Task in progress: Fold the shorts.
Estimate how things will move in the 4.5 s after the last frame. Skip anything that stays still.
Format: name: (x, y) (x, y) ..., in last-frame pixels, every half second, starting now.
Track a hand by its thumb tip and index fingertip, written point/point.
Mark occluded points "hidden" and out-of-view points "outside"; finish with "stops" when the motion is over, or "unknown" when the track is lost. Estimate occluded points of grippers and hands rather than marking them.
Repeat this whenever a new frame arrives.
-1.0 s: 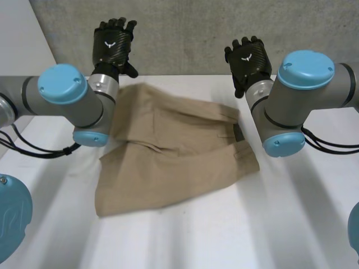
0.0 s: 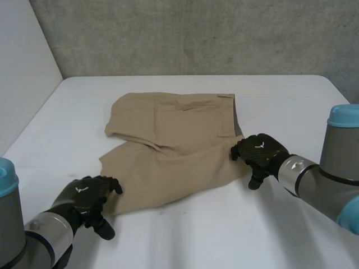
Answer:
tan shorts: (169, 151) (170, 145) (170, 138) (171, 137) (173, 140) (174, 140) (174, 136) (194, 173) (194, 164) (191, 159)
left robot hand: (111, 236)/(120, 192) (109, 198)/(116, 166) (108, 160)/(111, 140) (109, 155)/(111, 136) (112, 172)/(115, 147) (108, 175)/(112, 152) (94, 157)/(99, 146) (94, 216)/(103, 203) (107, 164)/(115, 151) (91, 184)/(99, 167)
right robot hand: (252, 187)/(234, 158) (251, 173)/(237, 152) (250, 160)/(240, 146) (246, 157)/(239, 147) (241, 162)/(234, 152) (242, 163)/(235, 153) (252, 158)/(244, 148) (296, 188)/(281, 175) (292, 153)/(279, 141) (283, 155)/(272, 143)

